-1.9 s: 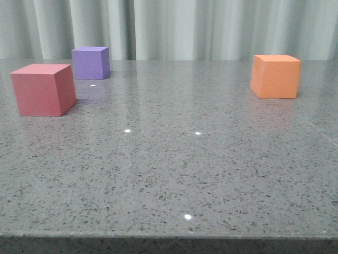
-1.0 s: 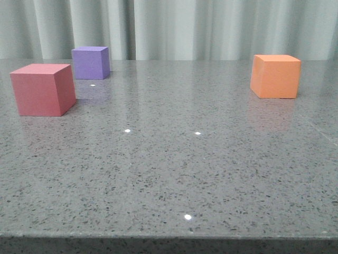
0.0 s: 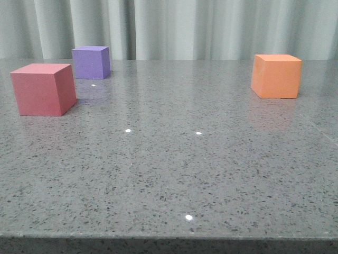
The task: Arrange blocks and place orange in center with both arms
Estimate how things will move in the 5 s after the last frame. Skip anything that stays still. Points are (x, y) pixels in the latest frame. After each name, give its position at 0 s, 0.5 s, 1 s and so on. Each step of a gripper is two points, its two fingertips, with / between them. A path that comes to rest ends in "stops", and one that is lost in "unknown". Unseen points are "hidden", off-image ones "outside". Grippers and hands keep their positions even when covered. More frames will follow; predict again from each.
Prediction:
orange block: (276, 76) (276, 76) (276, 76) (275, 68) (249, 43) (191, 55) (156, 64) (155, 68) (154, 72) stops
right gripper: outside outside outside (252, 60)/(298, 57) (228, 37)/(272, 31) (171, 49)/(212, 47) (138, 56)/(175, 57) outside outside outside outside

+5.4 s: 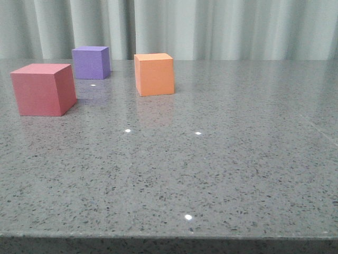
left gripper: outside outside outside outside outside outside outside (119, 14)/(176, 9) (125, 40)/(179, 35) (129, 58)/(174, 56) (132, 77)/(169, 77)

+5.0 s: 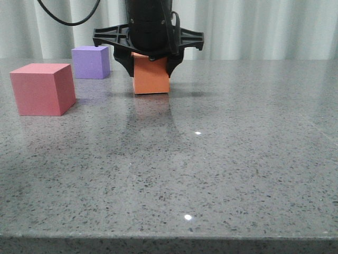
orange block: (151, 73) (138, 25) (78, 9) (56, 24) (69, 70) (71, 71) stops
left gripper: (132, 77)/(169, 77) (118, 26)/(159, 30) (54, 6)/(99, 14) (31, 22)/(74, 30) (46, 66)/(86, 75) (49, 68)/(88, 77) (45, 65)/(97, 71) outside outside outside outside

